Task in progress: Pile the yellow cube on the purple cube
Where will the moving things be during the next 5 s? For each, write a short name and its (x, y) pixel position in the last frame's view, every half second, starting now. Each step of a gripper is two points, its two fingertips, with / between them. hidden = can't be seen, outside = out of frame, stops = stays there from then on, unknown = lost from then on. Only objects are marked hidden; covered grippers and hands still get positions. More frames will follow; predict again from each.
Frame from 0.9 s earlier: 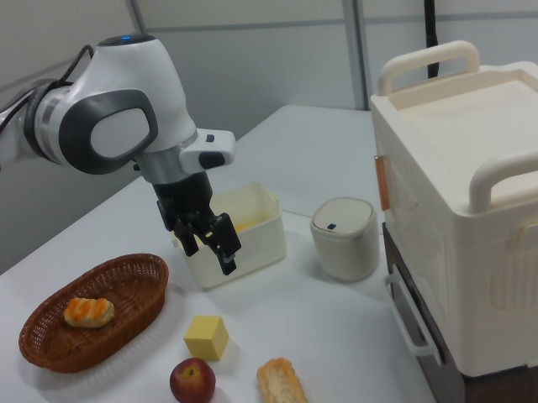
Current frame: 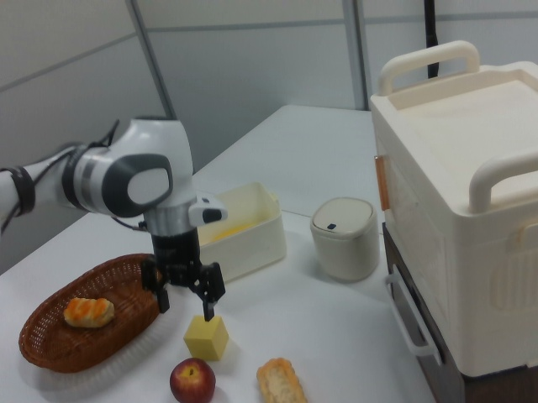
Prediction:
yellow cube: (207, 338) (208, 336) (209, 335) (221, 340) (260, 363) (298, 386) (324, 401) hidden hidden hidden hidden
gripper: (208, 319)/(167, 311) (213, 340)/(174, 335) (222, 342)/(187, 337) (222, 335)/(200, 330) (255, 340)/(232, 332) (311, 392)/(282, 380) outside outside outside outside outside

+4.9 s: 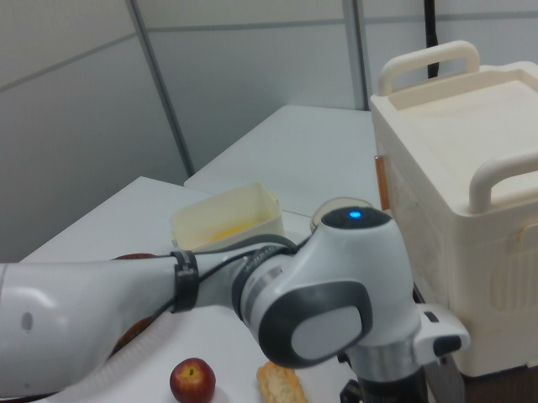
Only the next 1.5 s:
gripper: outside (361, 389)/(308, 372) (274, 293)/(236, 281) (234, 253)/(204, 239)

